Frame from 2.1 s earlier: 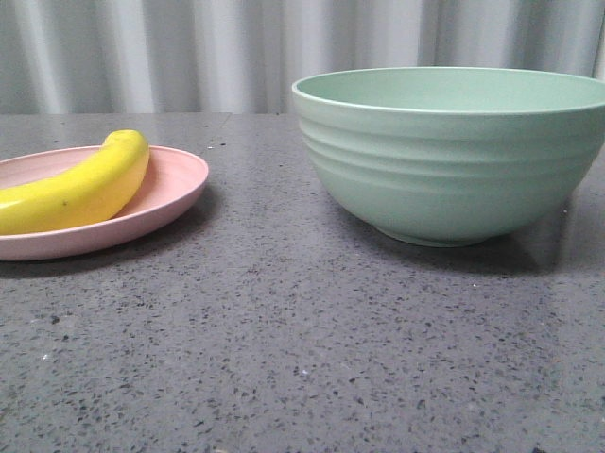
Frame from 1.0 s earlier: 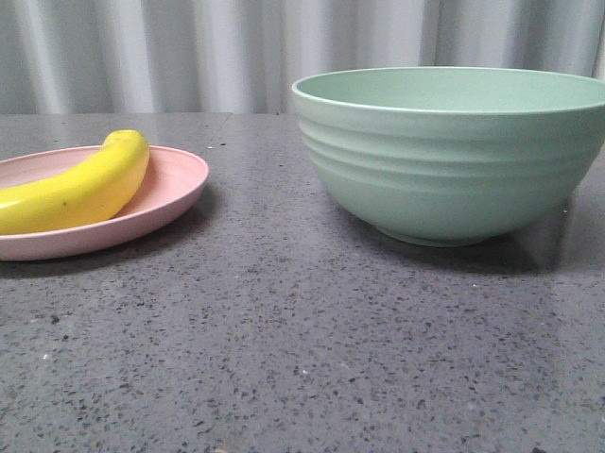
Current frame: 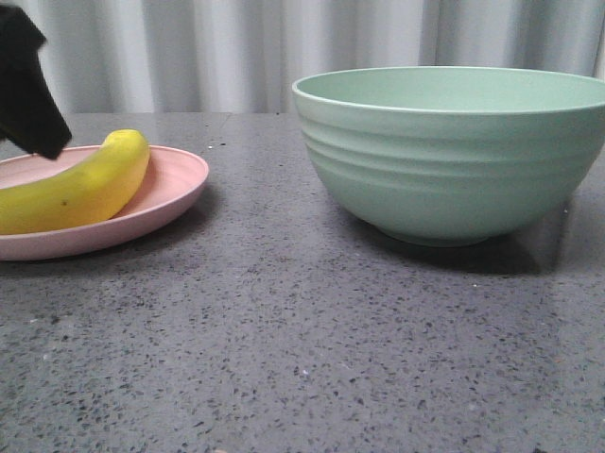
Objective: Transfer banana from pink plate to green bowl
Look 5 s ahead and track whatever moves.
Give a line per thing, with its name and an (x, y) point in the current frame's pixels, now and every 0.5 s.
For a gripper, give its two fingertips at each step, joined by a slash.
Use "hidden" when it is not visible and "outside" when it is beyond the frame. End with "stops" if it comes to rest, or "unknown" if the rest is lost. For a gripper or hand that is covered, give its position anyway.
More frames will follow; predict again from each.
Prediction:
yellow banana: (72, 193) (68, 191) (51, 191) (130, 64) (191, 59) (240, 54) (251, 52) (269, 42) (298, 43) (413, 70) (424, 100)
left black gripper: (57, 156)/(2, 138) (95, 217)/(45, 191) (89, 221)/(43, 196) (186, 89)/(138, 68) (254, 86)/(202, 64) (308, 83)/(253, 60) (320, 81)/(265, 59) (344, 65)/(282, 45) (317, 0)/(248, 8) outside outside
right black gripper: outside outside outside outside outside (326, 8)/(382, 5) (340, 21)/(385, 19) (352, 19)/(389, 16) outside outside (402, 23)/(459, 17)

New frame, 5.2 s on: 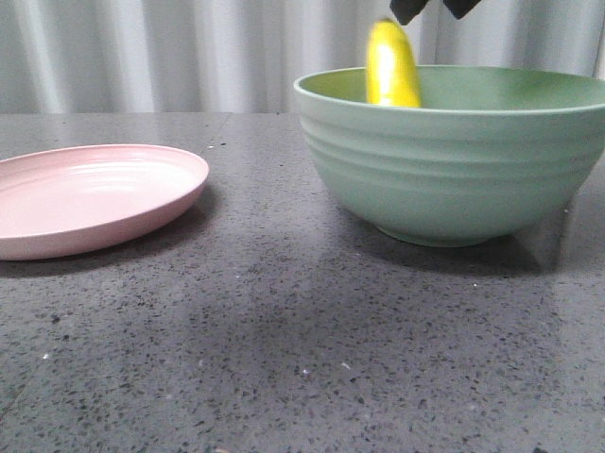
yellow banana: (400, 113) (406, 126) stops

